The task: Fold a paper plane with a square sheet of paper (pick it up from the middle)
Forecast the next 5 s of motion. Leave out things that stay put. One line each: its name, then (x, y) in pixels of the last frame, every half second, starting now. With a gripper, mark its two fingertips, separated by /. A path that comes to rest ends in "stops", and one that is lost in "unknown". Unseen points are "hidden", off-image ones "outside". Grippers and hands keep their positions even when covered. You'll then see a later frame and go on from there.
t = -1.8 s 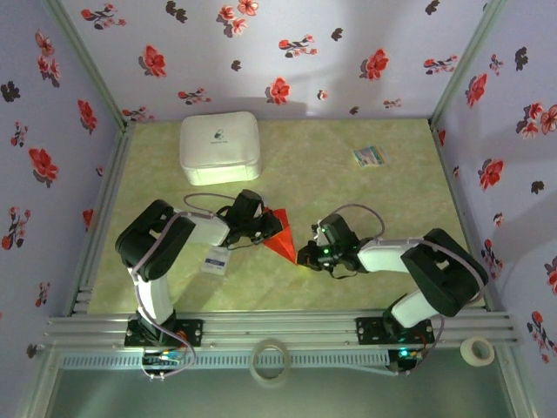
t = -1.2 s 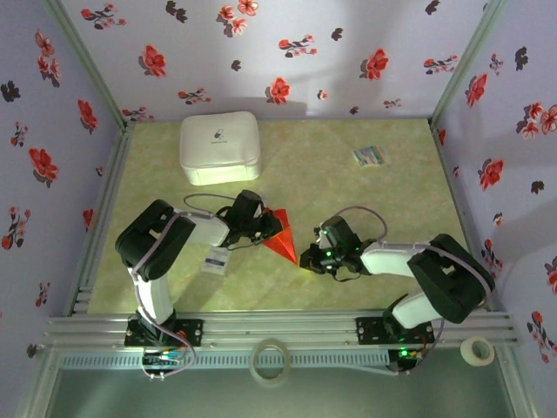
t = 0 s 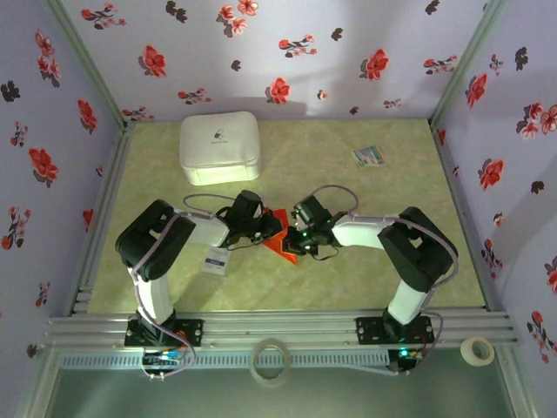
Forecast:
robot's left gripper: (282, 229)/(282, 229) (282, 229)/(282, 229) (282, 230)/(282, 230) (282, 230)/(282, 230) (282, 230)/(282, 229) (282, 229)/(282, 229) (280, 232)/(280, 232) (283, 238)/(283, 238) (276, 230)/(276, 230) (269, 223)/(270, 222) (277, 219)/(277, 218)
robot's right gripper: (284, 250)/(285, 250) (287, 253)/(287, 253) (295, 262)/(295, 262) (300, 262)/(300, 262) (285, 243)/(286, 243) stops

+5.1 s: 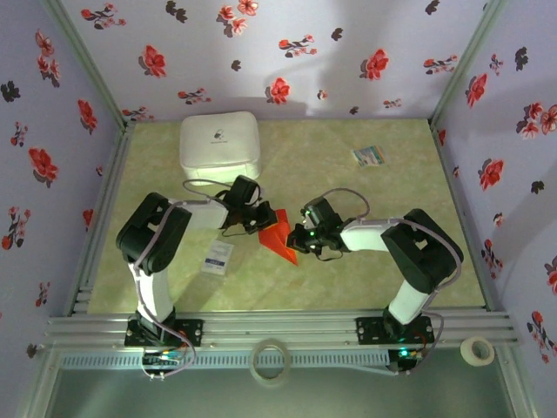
robot's left gripper: (276, 222)/(277, 222) (263, 212)/(264, 211) (256, 207)/(258, 207) (277, 218)/(278, 218) (277, 226)/(278, 226) (277, 226)/(278, 225) (277, 226)/(277, 226) (277, 226)/(278, 226) (277, 226)/(277, 226) (274, 228)/(274, 228) (271, 230)/(272, 229)
robot's right gripper: (288, 246)/(289, 246) (288, 246)/(289, 246) (289, 246)/(289, 246) (289, 247)/(289, 247) (289, 247)/(289, 247) (279, 241)/(280, 241) (290, 255)/(291, 255) (295, 260)/(296, 260) (295, 263)/(295, 263) (305, 264)/(308, 266) (298, 262)/(304, 266)

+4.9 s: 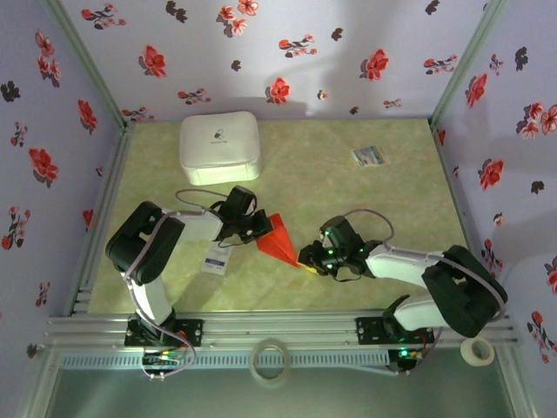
red folded paper: (274, 239) (274, 239) (273, 239) (273, 239) (273, 239) (273, 239) (279, 236) (301, 221) (313, 215) (315, 212) (310, 219)
robot's left gripper: (271, 230)/(272, 229) (271, 230)/(272, 229) (271, 230)/(272, 229) (271, 229)/(272, 229) (271, 229)/(272, 229) (271, 230)/(272, 229) (272, 216)/(278, 213) (262, 217)/(268, 214) (262, 223)/(268, 219) (257, 225)/(264, 222) (226, 220)/(234, 215)
robot's right gripper: (299, 261)/(305, 265) (296, 263)/(303, 267) (292, 260)/(298, 265) (291, 259)/(297, 264) (289, 259)/(295, 263) (290, 260)/(292, 262) (296, 257)/(296, 257) (312, 243)/(313, 243) (326, 240)/(326, 240) (337, 226)/(337, 226) (304, 253)/(308, 250)

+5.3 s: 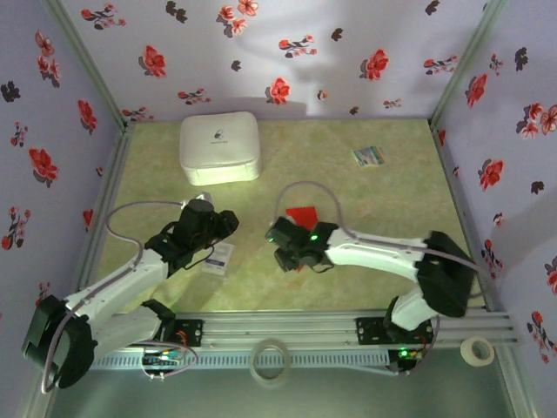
robot's left gripper: (226, 223)/(234, 218) (242, 227)/(248, 224) (250, 228)/(255, 225) (275, 225)/(277, 224) (291, 229)/(292, 228) (290, 235)/(290, 234) stops
robot's right gripper: (285, 257)/(297, 250) (300, 243)/(301, 243) (295, 250)/(297, 250) (292, 254)/(293, 254) (290, 255)/(291, 255) (290, 252)/(293, 254) (313, 239)/(319, 246) (312, 239)/(319, 247) (310, 233)/(316, 240) (307, 232)/(313, 238) (308, 231)/(310, 233)

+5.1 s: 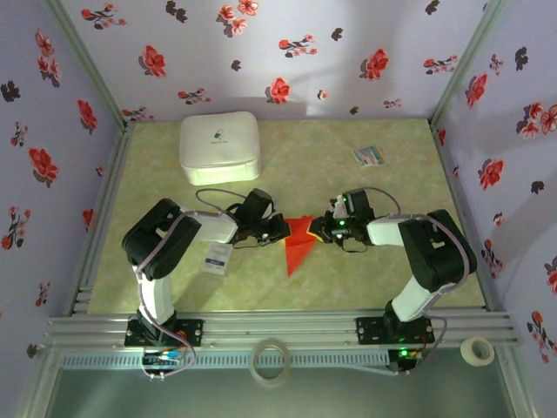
robot's left gripper: (290, 235)/(291, 235) (287, 228)/(293, 226) (289, 248)/(300, 252) (290, 251)/(303, 260) (289, 251)/(298, 258) (291, 252)/(297, 257) (293, 253)/(296, 256) (292, 254)/(295, 257) (293, 255)/(295, 257) stops
robot's right gripper: (308, 231)/(310, 232) (311, 231)/(312, 231) (314, 233)/(314, 233) (314, 229)/(314, 230) (314, 229)/(314, 230) (314, 229)/(314, 230) (314, 229)/(314, 230) (327, 224)/(334, 234) (334, 226)/(342, 235) (337, 224)/(344, 232) (337, 222)/(344, 230)

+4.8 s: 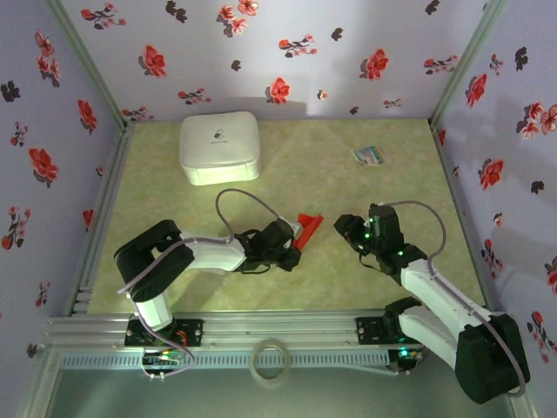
robot's right gripper: (337, 222)/(344, 230) (337, 224)/(344, 232) (329, 224)/(336, 231) (317, 237)/(320, 239) (310, 238)/(311, 239) (307, 235)/(308, 236) (308, 233)/(309, 233) (310, 230)/(311, 231) (308, 233)/(308, 233) stops

